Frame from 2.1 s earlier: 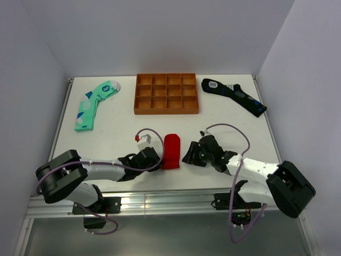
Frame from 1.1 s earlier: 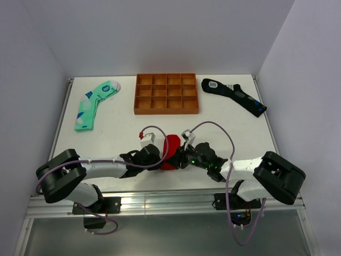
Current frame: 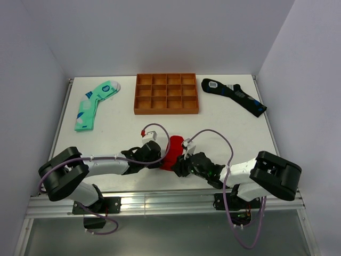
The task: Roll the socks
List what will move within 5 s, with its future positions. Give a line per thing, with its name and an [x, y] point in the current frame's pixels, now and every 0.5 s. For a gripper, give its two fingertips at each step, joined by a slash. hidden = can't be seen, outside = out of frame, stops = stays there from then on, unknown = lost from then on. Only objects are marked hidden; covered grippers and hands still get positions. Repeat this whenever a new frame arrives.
red sock: [173, 153] [173, 154] [173, 154] [173, 154] [173, 154] [173, 154] [172, 154] [163, 153] [163, 152] [164, 155] [164, 156]
robot's left gripper: [162, 162]/[162, 162] [161, 161]/[162, 161] [158, 151]/[164, 150] [165, 141]/[171, 141] [166, 140]/[172, 142] [171, 141]/[174, 142] [167, 141]/[167, 141] [155, 139]/[155, 139] [153, 139]/[153, 139] [149, 141]/[153, 140] [156, 155]/[160, 155]

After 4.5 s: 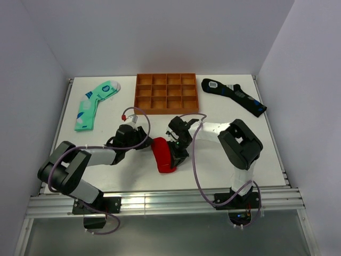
robot's left gripper: [149, 141]/[153, 140] [156, 156]/[161, 157] [156, 162]/[165, 165] [162, 165]/[169, 171] [167, 166]/[173, 174] [165, 167]/[171, 175] [167, 169]/[170, 173] [169, 170]/[169, 170] [168, 169]/[168, 169] stops
robot's right gripper: [172, 168]/[172, 168] [174, 169]/[174, 169] [174, 169]/[174, 169] [175, 168]/[175, 168] [176, 168]/[176, 168] [176, 168]/[176, 168] [176, 168]/[176, 168] [174, 168]/[176, 168] [167, 156]/[172, 156] [168, 155]/[172, 155] [163, 151]/[165, 151]

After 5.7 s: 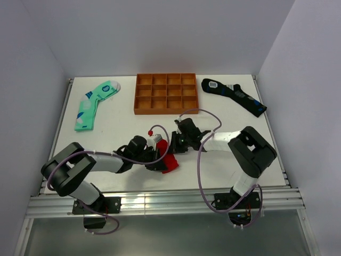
red sock: [167, 157] [168, 159] [168, 162] [167, 163] [166, 164] [165, 164] [165, 164] [164, 164] [163, 164] stops
robot's left gripper: [167, 169]/[167, 169] [168, 172]/[168, 172] [166, 175]/[166, 175] [164, 176]/[164, 176] [162, 177]/[162, 177] [162, 177]/[162, 177] [161, 177]/[161, 177] [160, 177]/[160, 177] [159, 177]/[159, 177] stops
robot's right gripper: [168, 152]/[169, 152] [172, 155]/[173, 155] [174, 154]/[177, 152] [168, 167]/[172, 164] [167, 172]/[171, 168] [166, 171]/[170, 167] [155, 166]/[161, 161] [165, 171]/[170, 164] [164, 176]/[169, 169] [163, 177]/[167, 170] [164, 175]/[165, 175]

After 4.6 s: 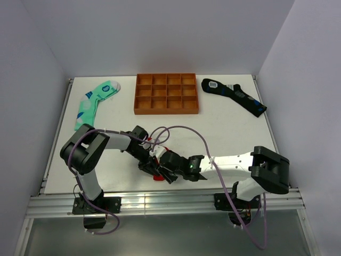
red sock: [161, 164] [160, 163] [162, 162] [163, 161] [163, 161] [164, 161] [166, 161] [167, 162] [168, 162] [170, 162] [172, 163]
robot's left gripper: [158, 176]/[158, 176] [157, 175]/[157, 175] [155, 165]/[157, 165] [156, 158]/[158, 158] [148, 159]/[154, 160] [154, 157]/[163, 161] [157, 163]/[165, 169] [162, 168]/[169, 175] [164, 169]/[170, 177] [166, 172]/[169, 176] [172, 176]/[172, 176]
robot's right gripper: [163, 177]/[167, 171] [164, 175]/[165, 174] [165, 174]/[165, 173] [166, 173]/[167, 172] [168, 171]/[168, 171] [171, 171]/[171, 171] [172, 171]/[172, 171] [175, 171]/[176, 171] [176, 171]/[176, 171] [176, 171]/[177, 171] [178, 173]/[181, 173]

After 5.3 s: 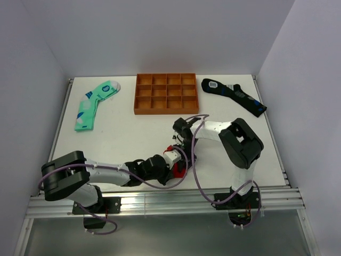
robot's left gripper: [174, 176]/[174, 176] [173, 179]/[173, 179] [173, 178]/[173, 178] [171, 178]/[171, 178] [170, 179]/[170, 179] [170, 178]/[170, 178] [170, 178]/[170, 178] [168, 177]/[168, 177] [167, 178]/[167, 178] [167, 177]/[167, 177] [166, 174]/[166, 174]
robot's right gripper: [178, 172]/[184, 171] [172, 155]/[180, 154] [176, 151]/[183, 150] [172, 162]/[178, 159] [176, 170]/[182, 166] [173, 172]/[179, 168] [171, 175]/[177, 171] [170, 178]/[177, 174] [170, 182]/[177, 178] [170, 182]/[177, 179] [170, 180]/[173, 179]

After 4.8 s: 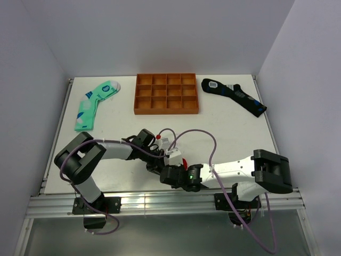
red sock: [177, 169] [173, 171] [166, 169] [162, 160] [166, 156] [167, 157] [168, 158] [169, 158] [169, 158] [169, 158] [170, 155]
robot's left gripper: [167, 176]/[167, 176] [164, 157]/[165, 157] [148, 145]/[150, 145] [141, 152]/[144, 152] [147, 158]/[151, 159] [150, 154]/[155, 157] [160, 159]/[165, 164] [164, 161]/[170, 169] [166, 162]/[172, 170] [165, 159]/[173, 168] [168, 160]/[172, 165]
robot's right gripper: [171, 180]/[175, 179] [170, 181]/[173, 180] [164, 179]/[166, 178] [159, 165]/[161, 164] [167, 164]/[169, 163] [169, 164]/[170, 164] stops

